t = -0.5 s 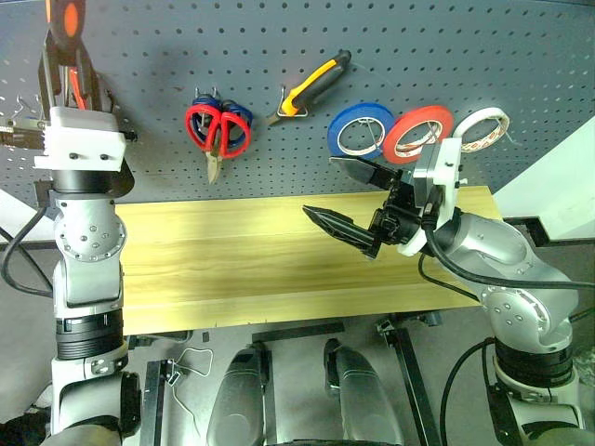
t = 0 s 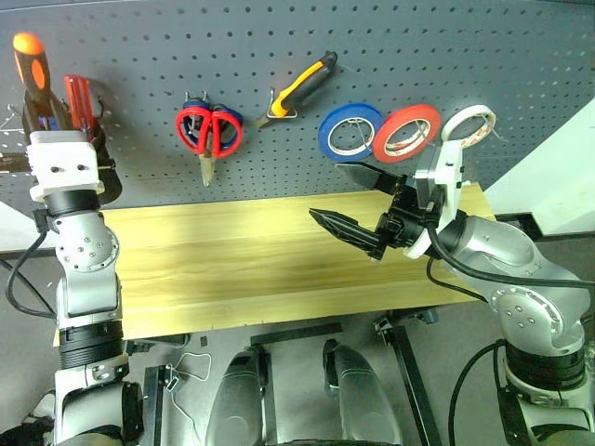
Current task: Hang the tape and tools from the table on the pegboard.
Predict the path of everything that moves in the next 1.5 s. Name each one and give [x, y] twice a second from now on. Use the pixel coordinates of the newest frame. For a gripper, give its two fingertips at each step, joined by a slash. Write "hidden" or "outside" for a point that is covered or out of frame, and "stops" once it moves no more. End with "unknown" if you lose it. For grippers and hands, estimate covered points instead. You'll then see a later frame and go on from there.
orange and black screwdriver: [38, 85] [35, 120] [66, 154] [114, 175]
left gripper: [27, 93]/[53, 93] [4, 105]/[55, 102] [38, 92]/[118, 98] [191, 94]/[253, 125]
right gripper: [335, 164]/[309, 210] [340, 165]/[314, 208] [342, 165]/[316, 209] [347, 162]/[321, 207]

